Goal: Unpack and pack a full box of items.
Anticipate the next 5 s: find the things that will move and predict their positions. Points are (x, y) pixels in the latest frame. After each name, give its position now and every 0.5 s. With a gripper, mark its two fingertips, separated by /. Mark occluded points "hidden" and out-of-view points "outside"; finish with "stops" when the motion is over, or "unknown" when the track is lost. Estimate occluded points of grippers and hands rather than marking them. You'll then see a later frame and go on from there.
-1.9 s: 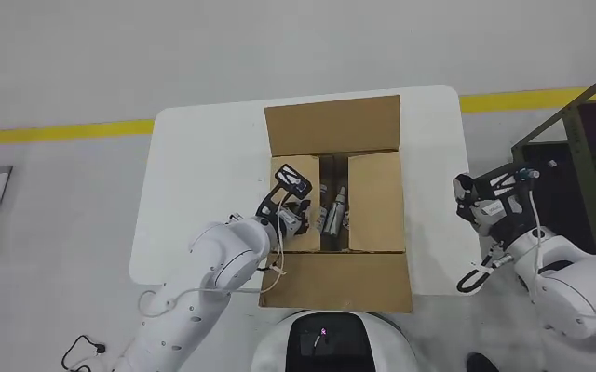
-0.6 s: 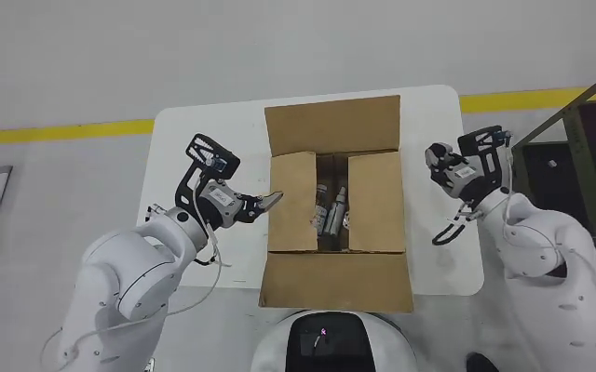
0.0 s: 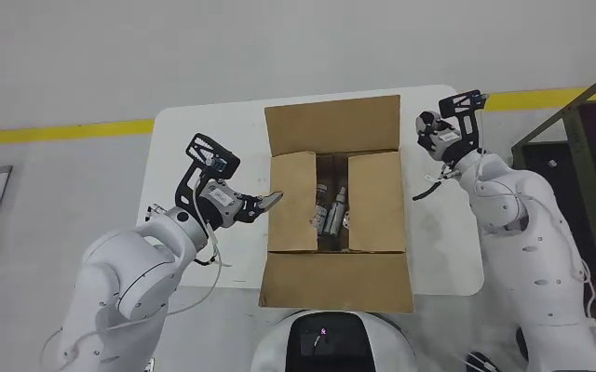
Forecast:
cardboard box: (336, 205) (336, 205) (336, 205) (333, 214) (327, 225) (321, 236) (324, 242) (336, 244) (348, 245) stops
grey spray bottle: (335, 214) (335, 214) (335, 214) (332, 213) (327, 218) (322, 225) (324, 228) (333, 230) (342, 231) stops
dark labelled bottle: (319, 210) (319, 210) (319, 210) (316, 211) (312, 216) (308, 222) (310, 227) (320, 230) (329, 232) stops
robot's left gripper: (227, 157)/(284, 199) (227, 157)/(284, 199) (227, 157)/(284, 199) (227, 157)/(284, 199) (227, 157)/(284, 199) (215, 152)/(275, 190) (213, 157)/(273, 198) (218, 179)/(271, 226) stops
robot's right gripper: (415, 120)/(415, 120) (398, 119)/(398, 119) (394, 118)/(394, 118) (385, 130)/(385, 130) (374, 161)/(375, 160) (371, 163)/(371, 162) (358, 197)/(358, 197) (360, 190)/(360, 190) (359, 173)/(359, 172) (373, 180)/(373, 179) (427, 176)/(429, 173)

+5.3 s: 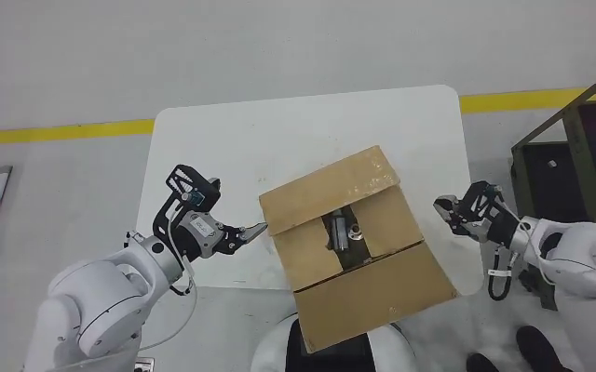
cardboard box: (348, 245) (348, 245) (348, 245) (344, 233) (332, 213) (326, 206) stops
grey spray bottle: (340, 230) (340, 230) (340, 230) (337, 225) (328, 216) (328, 216) hidden hidden hidden hidden hidden
dark labelled bottle: (329, 232) (329, 232) (329, 232) (326, 228) (317, 219) (317, 219) hidden hidden hidden hidden hidden
robot's left gripper: (215, 182)/(268, 230) (215, 182)/(268, 230) (215, 182)/(268, 230) (215, 182)/(268, 230) (215, 182)/(268, 230) (215, 182)/(268, 230) (231, 197)/(279, 246) (215, 208)/(261, 252) (212, 228)/(256, 269) (226, 222)/(269, 261) (227, 217)/(270, 251)
robot's right gripper: (432, 205)/(432, 205) (432, 243)/(432, 243) (417, 263)/(417, 262) (381, 257)/(381, 256) (369, 252)/(369, 251) (361, 212)/(362, 211) (350, 199)/(350, 198) (354, 192)/(354, 191) stops

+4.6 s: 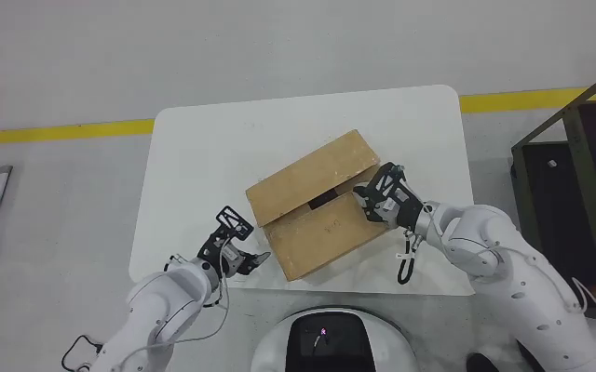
cardboard box: (326, 206) (326, 206) (326, 206) (325, 205) (320, 202) (314, 201) stops
robot's left gripper: (228, 220)/(271, 258) (229, 216)/(269, 248) (246, 223)/(252, 228) (240, 216)/(240, 217) (234, 215)/(234, 216) (213, 202)/(230, 212) (206, 170)/(232, 183) (178, 208)/(233, 238) (200, 209)/(248, 240) (209, 197)/(248, 220) (196, 183)/(247, 208)
robot's right gripper: (351, 195)/(351, 194) (351, 195)/(351, 194) (349, 196)/(349, 196) (348, 190)/(348, 189) (341, 171)/(342, 171) (334, 180)/(334, 180) (331, 184)/(331, 183) stops

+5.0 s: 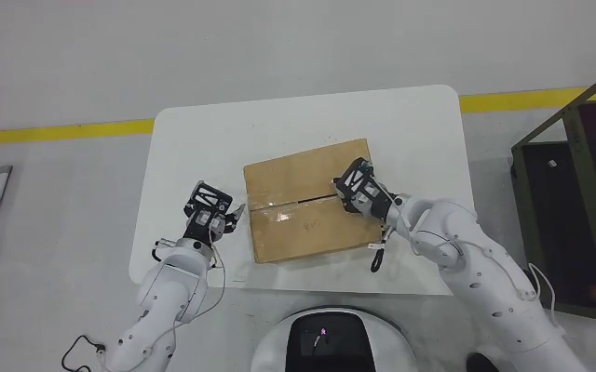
robot's left gripper: (196, 183)/(247, 208) (203, 171)/(247, 192) (226, 153)/(272, 180) (241, 144)/(293, 177) (173, 151)/(241, 177) (149, 201)/(212, 223) (178, 183)/(235, 208) (198, 166)/(255, 193) (215, 158)/(272, 191) (242, 150)/(296, 187) (234, 155)/(293, 186)
robot's right gripper: (332, 185)/(332, 185) (333, 185)/(333, 185) (339, 183)/(339, 183) (361, 176)/(361, 176) (359, 179)/(359, 179) (353, 181)/(353, 181) (353, 181)/(353, 180) (352, 181)/(352, 181) (354, 177)/(355, 177) (382, 165)/(383, 165) (394, 156)/(395, 156)

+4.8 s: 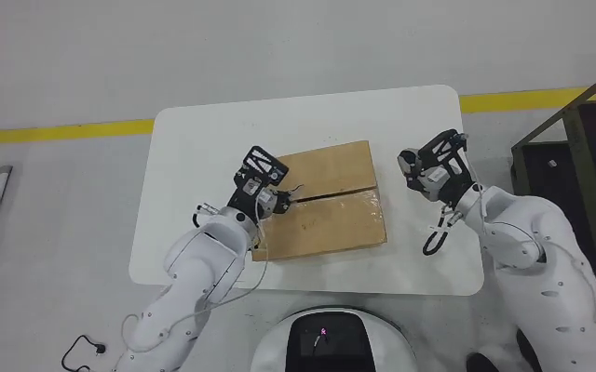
robot's left gripper: (251, 151)/(305, 190) (233, 185)/(286, 200) (244, 193)/(292, 206) (250, 189)/(295, 191) (254, 184)/(297, 188) (245, 183)/(289, 189) (267, 186)/(307, 193) (297, 188)/(334, 197) (301, 174)/(340, 187) (213, 163)/(256, 163) (193, 167)/(236, 161)
robot's right gripper: (395, 159)/(396, 159) (391, 156)/(391, 155) (388, 159)/(388, 159) (386, 161)/(386, 160) (387, 160)/(387, 160) (385, 160)/(385, 159) (385, 158)/(386, 158) (396, 150)/(397, 150) (400, 149)/(400, 148) (348, 189)/(368, 141) (310, 190)/(319, 151)

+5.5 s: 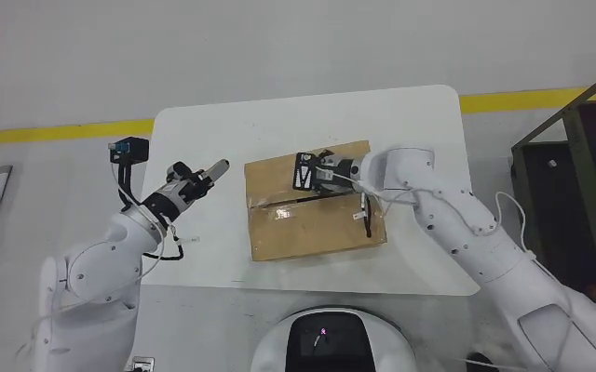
robot's left gripper: (187, 171)/(230, 164) (185, 171)/(228, 163) (187, 172)/(230, 164) (241, 172)/(283, 185) (265, 175)/(307, 199) (270, 178)/(312, 203) (289, 184)/(309, 196) (305, 191)/(317, 199) (301, 179)/(329, 198) (279, 176)/(321, 217) (297, 185)/(306, 193)
robot's right gripper: (300, 188)/(304, 159) (297, 162)/(297, 161) (312, 170)/(315, 153) (358, 151)/(395, 115) (405, 157)/(405, 157) (391, 180)/(391, 179) (389, 183)/(389, 182) (390, 181)/(390, 181) (396, 177)/(397, 176) stops

